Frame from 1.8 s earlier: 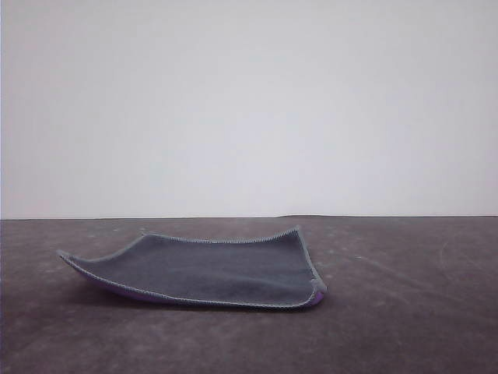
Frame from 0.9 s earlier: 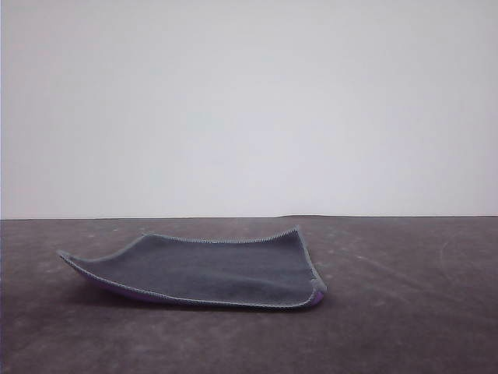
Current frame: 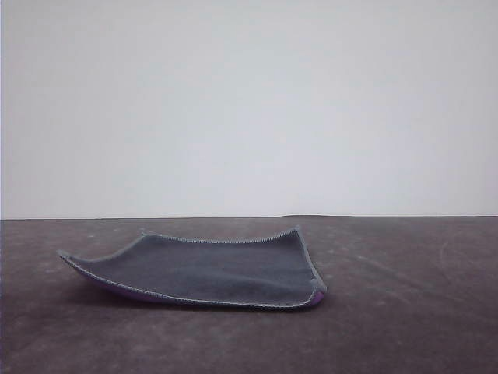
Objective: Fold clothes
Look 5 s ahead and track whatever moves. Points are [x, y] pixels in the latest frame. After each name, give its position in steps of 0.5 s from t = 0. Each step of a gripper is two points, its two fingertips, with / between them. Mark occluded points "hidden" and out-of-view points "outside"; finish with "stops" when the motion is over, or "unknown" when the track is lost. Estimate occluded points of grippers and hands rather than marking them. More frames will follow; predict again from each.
robot's left gripper: outside outside [4, 50]/[5, 49] [51, 165]/[52, 164] [46, 175]/[67, 161] [68, 183]/[88, 170] [118, 228]/[135, 214] [149, 235]/[164, 222] [153, 243]/[169, 230] [157, 240]/[157, 240] [143, 233]/[143, 233]
robot's right gripper: outside outside [476, 46]/[476, 47] [416, 138]/[417, 138] [387, 146]/[425, 168] [343, 155]/[378, 178] [295, 197]/[324, 221] [274, 220]/[301, 243] [268, 225]/[285, 240] [276, 229]/[277, 230] [284, 227]/[284, 228]

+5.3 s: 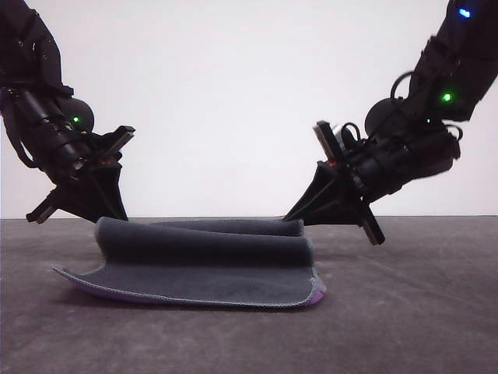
gray and purple cloth: [202, 263] [202, 260] [194, 261] [177, 267] [181, 274] [185, 280] stops
robot's left gripper: [128, 233]/[128, 233] [132, 220]/[132, 220] [125, 221]/[130, 215] [113, 225]/[138, 192] [112, 212]/[139, 169] [45, 142]/[76, 115] outside/[22, 111] outside/[2, 165] stops
robot's right gripper: [285, 221]/[286, 222] [297, 208]/[298, 209] [298, 208]/[301, 214] [297, 208]/[300, 214] [304, 195]/[314, 210] [378, 123]/[392, 133] [443, 130]/[460, 140] [326, 204]/[352, 234] [300, 256]/[326, 286] [291, 254]/[317, 283] [296, 279]/[296, 279]

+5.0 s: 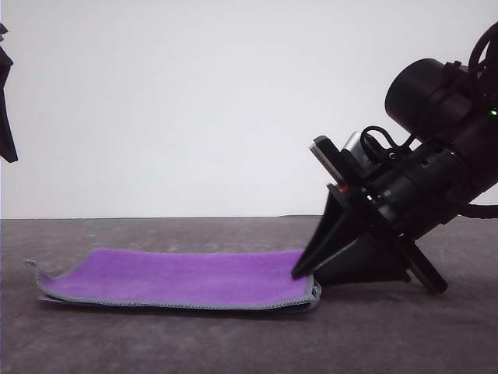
gray and purple cloth: [184, 280] [167, 274] [141, 265] [128, 265] [132, 274] stops
robot's left gripper: outside/[4, 164] outside/[5, 164] outside/[7, 163] outside/[7, 163] outside/[7, 163] outside/[9, 163] outside/[15, 160] outside outside [2, 150]/[4, 150] outside
robot's right gripper: [296, 279]/[296, 279] [254, 240]/[254, 240] [139, 202]/[139, 202] [99, 206]/[106, 217] [90, 197]/[109, 226] [309, 180]/[332, 191] [486, 137]/outside outside outside stops

